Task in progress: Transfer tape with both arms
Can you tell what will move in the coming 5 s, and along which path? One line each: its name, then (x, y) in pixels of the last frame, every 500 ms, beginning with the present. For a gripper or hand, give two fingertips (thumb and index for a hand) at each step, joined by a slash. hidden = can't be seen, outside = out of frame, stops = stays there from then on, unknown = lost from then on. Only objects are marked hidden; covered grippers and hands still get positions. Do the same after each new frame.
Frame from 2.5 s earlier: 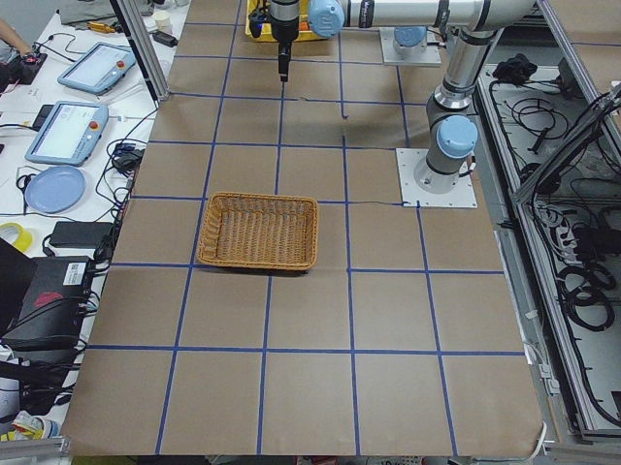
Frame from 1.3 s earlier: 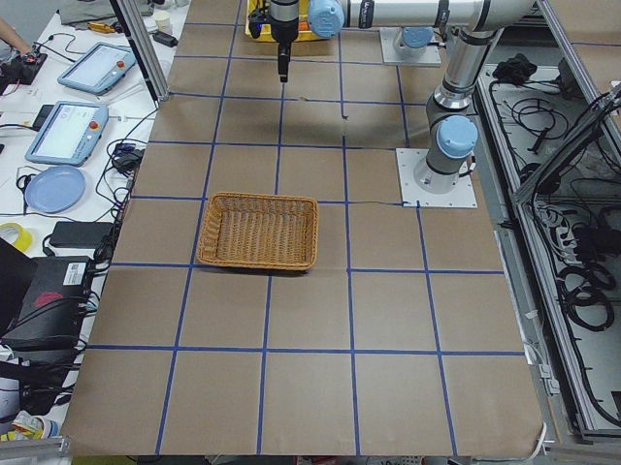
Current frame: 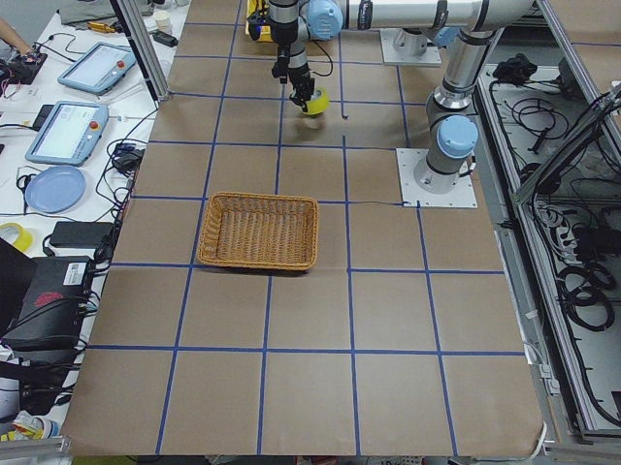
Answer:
yellow tape roll: (314, 101) (314, 104) (314, 107) (314, 108) (314, 108) (314, 108) (314, 108) (314, 108) (314, 108) (306, 114) (292, 122)
left gripper: (283, 83)/(283, 78) (286, 85)/(286, 80) (289, 86)/(289, 81) (295, 87)/(295, 82) (302, 88)/(302, 83) (302, 101)/(302, 96) (301, 115)/(301, 110) (303, 120)/(303, 114) (306, 120)/(307, 114) (300, 126)/(301, 120) (287, 135)/(288, 128)
human hand: (32, 52)/(30, 58) (32, 52)/(30, 58) (32, 52)/(30, 58) (32, 52)/(30, 58) (32, 52)/(30, 58) (33, 47)/(33, 49) (34, 41)/(37, 39) (37, 34)/(42, 30) (42, 26)/(48, 21) stops

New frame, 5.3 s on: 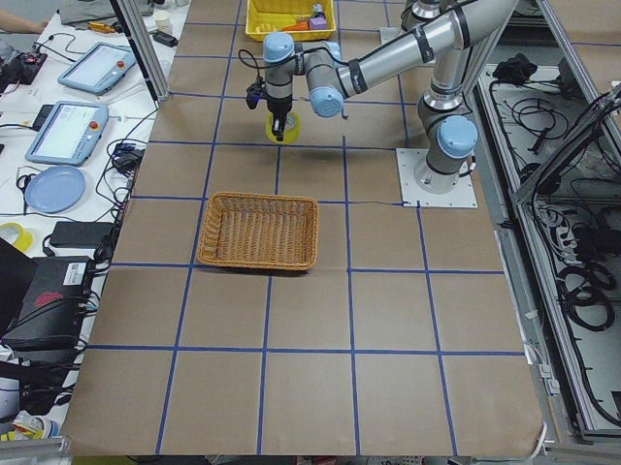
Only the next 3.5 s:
yellow tape roll: (282, 127) (277, 169) (271, 211) (264, 232) stops
left gripper: (278, 140)/(279, 134) (272, 183)/(274, 177) (265, 225)/(268, 219) (259, 246)/(261, 240) (251, 226)/(253, 220) (245, 196)/(247, 189) (265, 135)/(266, 129) (278, 96)/(278, 90)

